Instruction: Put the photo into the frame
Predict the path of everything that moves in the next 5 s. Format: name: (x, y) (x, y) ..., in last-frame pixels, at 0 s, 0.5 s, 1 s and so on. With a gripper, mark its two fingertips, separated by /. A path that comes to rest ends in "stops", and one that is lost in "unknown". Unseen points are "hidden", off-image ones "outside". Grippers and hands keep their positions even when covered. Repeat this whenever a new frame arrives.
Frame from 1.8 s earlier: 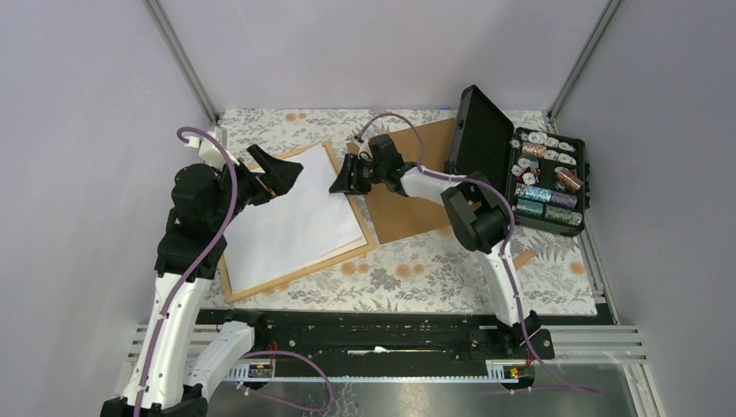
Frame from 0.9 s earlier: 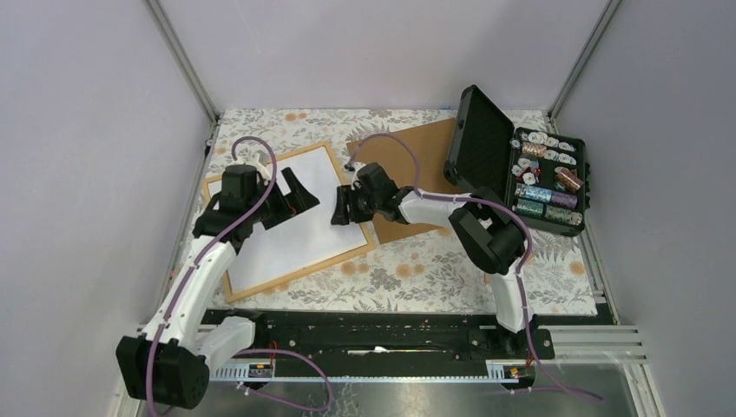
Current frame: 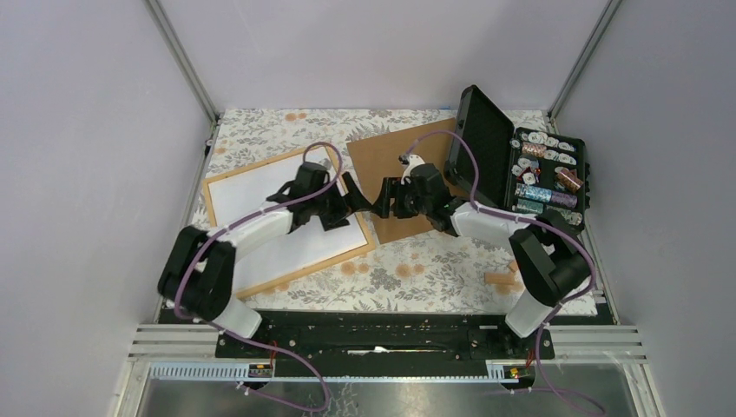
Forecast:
robot's left gripper: (349, 221)/(372, 207) (363, 205)/(387, 192) (356, 151)/(381, 142) (351, 146)/(373, 136) (348, 147)/(371, 138) (346, 151)/(369, 143) (341, 162)/(363, 148) (346, 171)/(369, 159) (344, 191)/(368, 180) (314, 173)/(341, 164) (311, 181)/(339, 172)
robot's right gripper: (372, 208)/(390, 207) (410, 234)/(434, 235) (423, 229)/(445, 240) (427, 228)/(448, 239) (403, 206)/(427, 206) (414, 200)/(438, 196) (402, 211)/(423, 208) (395, 218)/(416, 216) (378, 239)/(396, 236) (351, 254)/(360, 255) (348, 254)/(371, 252)

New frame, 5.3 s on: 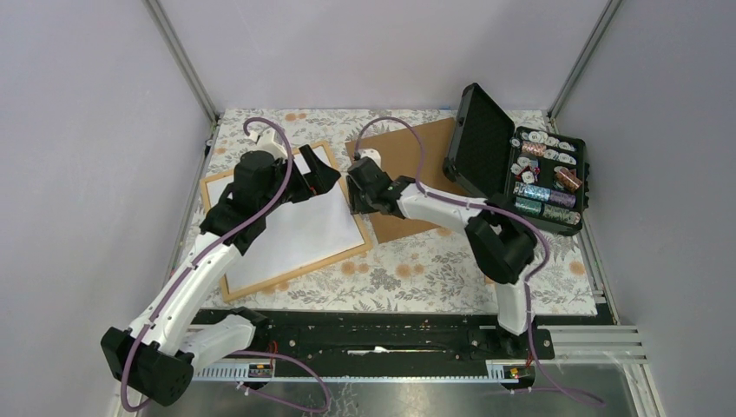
wooden picture frame: (282, 214) (280, 211) (271, 206) (263, 203) (258, 204) (254, 205) stops
white photo sheet: (282, 214) (280, 211) (271, 206) (263, 203) (258, 204) (254, 205) stops
robot's left gripper: (310, 181)/(338, 172) (313, 181)/(340, 173) (309, 179)/(336, 172) (303, 178)/(331, 170) (306, 178)/(332, 170) (311, 160)/(336, 147) (344, 129)/(365, 119) (349, 141)/(370, 132) (360, 127)/(382, 120) (350, 133)/(372, 123) (347, 148)/(370, 139)
robot's right gripper: (354, 206)/(368, 204) (353, 202)/(355, 202) (345, 196)/(345, 196) (333, 210)/(357, 207) (373, 148)/(398, 146) (372, 171)/(397, 166) (369, 204)/(395, 198) (362, 230)/(385, 224) (384, 209)/(409, 205) (379, 205)/(403, 201) (383, 219)/(407, 214)

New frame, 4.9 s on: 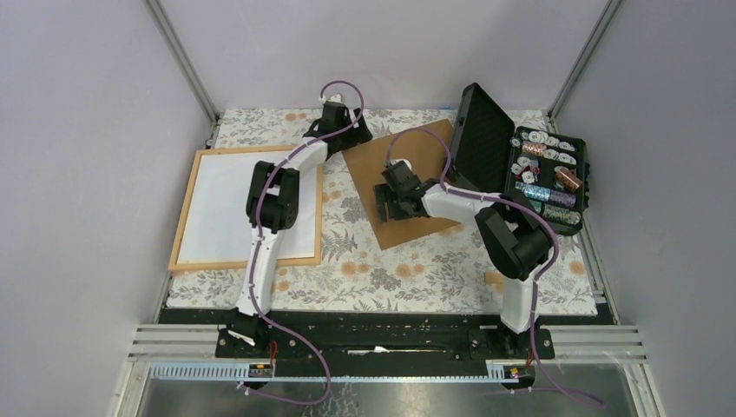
brown backing board: (414, 182) (411, 200) (414, 220) (414, 227) (420, 226) (412, 226) (404, 215) (405, 214) (405, 213) (399, 210) (373, 208)
robot's left gripper: (349, 145)/(371, 137) (332, 188)/(355, 180) (343, 213)/(367, 206) (344, 222)/(369, 215) (350, 227)/(374, 220) (350, 238)/(372, 229) (331, 229)/(357, 220) (326, 213)/(355, 208) (334, 223)/(360, 217) (336, 216)/(359, 206) (303, 222)/(323, 205)
robot's right gripper: (383, 217)/(407, 213) (388, 244)/(414, 239) (406, 251)/(435, 249) (443, 254)/(474, 262) (452, 270)/(482, 282) (443, 270)/(472, 278) (431, 261)/(458, 268) (433, 258)/(461, 267) (434, 257)/(462, 265) (437, 259)/(466, 264) (412, 246)/(439, 249)

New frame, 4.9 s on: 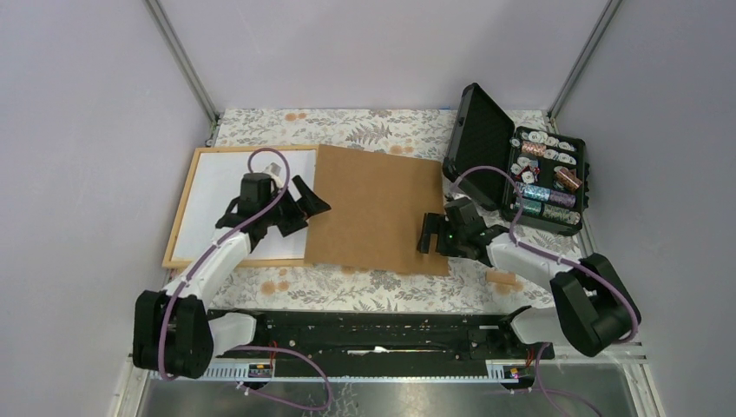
wooden picture frame: (248, 204) (248, 204) (248, 204) (248, 204) (253, 203) (276, 203) (310, 206) (314, 208) (314, 208) (316, 212) (321, 221)
white photo sheet: (248, 204) (248, 204) (248, 204) (248, 204) (253, 203) (276, 203) (310, 206) (314, 208) (314, 208) (316, 212) (321, 221)
brown backing board: (377, 207) (348, 211) (341, 216) (338, 218) (340, 219) (352, 222) (375, 225) (381, 226) (378, 225) (381, 225) (390, 226)
robot's left gripper: (310, 223)/(331, 207) (278, 231)/(300, 211) (243, 226)/(271, 208) (231, 265)/(244, 239) (255, 269)/(258, 261) (266, 262)/(267, 260) (299, 268)/(300, 266) (281, 276)/(299, 247) (225, 202)/(248, 179) (239, 190)/(260, 171) (246, 228)/(264, 204)
robot's right gripper: (418, 248)/(445, 251) (391, 240)/(417, 244) (383, 248)/(408, 250) (387, 254)/(412, 253) (388, 255)/(413, 254) (401, 247)/(425, 250) (419, 253)/(445, 258) (421, 256)/(447, 261) (417, 258)/(443, 261) (421, 251)/(448, 253) (421, 247)/(449, 249)

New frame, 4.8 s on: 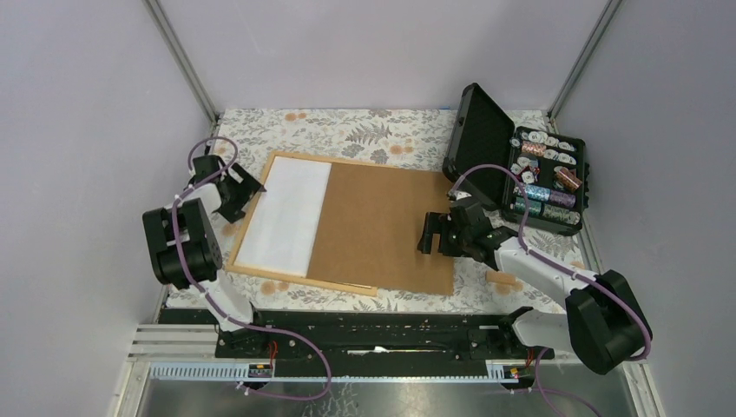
brown backing board: (386, 226) (393, 226) (389, 224) (384, 223) (377, 221) (357, 222) (337, 223) (328, 222) (325, 222) stops
robot's left gripper: (246, 212)/(264, 190) (244, 209)/(266, 187) (315, 242)/(339, 229) (327, 243)/(345, 227) (310, 233)/(322, 220) (286, 232)/(295, 220) (265, 235)/(275, 222) (257, 231)/(266, 219) (255, 235)/(263, 224) (253, 239)/(260, 230) (249, 235)/(257, 225)
robot's right gripper: (420, 246)/(447, 248) (435, 243)/(464, 248) (449, 238)/(474, 250) (447, 236)/(457, 242) (442, 237)/(444, 239) (421, 242)/(421, 242) (401, 249)/(401, 249) (392, 240)/(392, 240) (388, 240)/(388, 240) (385, 236)/(385, 236) (382, 240)/(382, 240)

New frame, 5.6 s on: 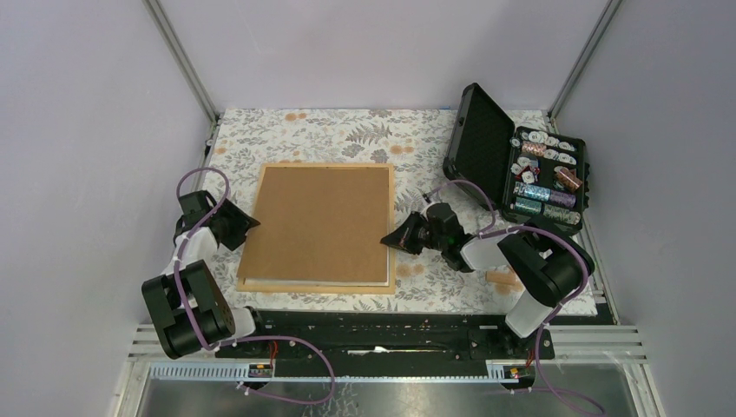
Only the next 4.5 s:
robot's left gripper: (249, 236)/(259, 222) (241, 245)/(260, 220) (239, 248)/(257, 221) (244, 245)/(263, 220) (235, 239)/(254, 213) (228, 231)/(251, 206) (236, 225)/(259, 201) (237, 225)/(259, 201) (237, 223)/(259, 199) (243, 220)/(265, 197)
robot's right gripper: (382, 240)/(382, 240) (377, 240)/(380, 241) (376, 236)/(378, 237) (380, 233)/(382, 234) (380, 234)/(382, 235) (379, 230)/(381, 231) (384, 237)/(386, 238) (381, 233)/(383, 234) (373, 228)/(388, 232) (369, 241)/(383, 239)

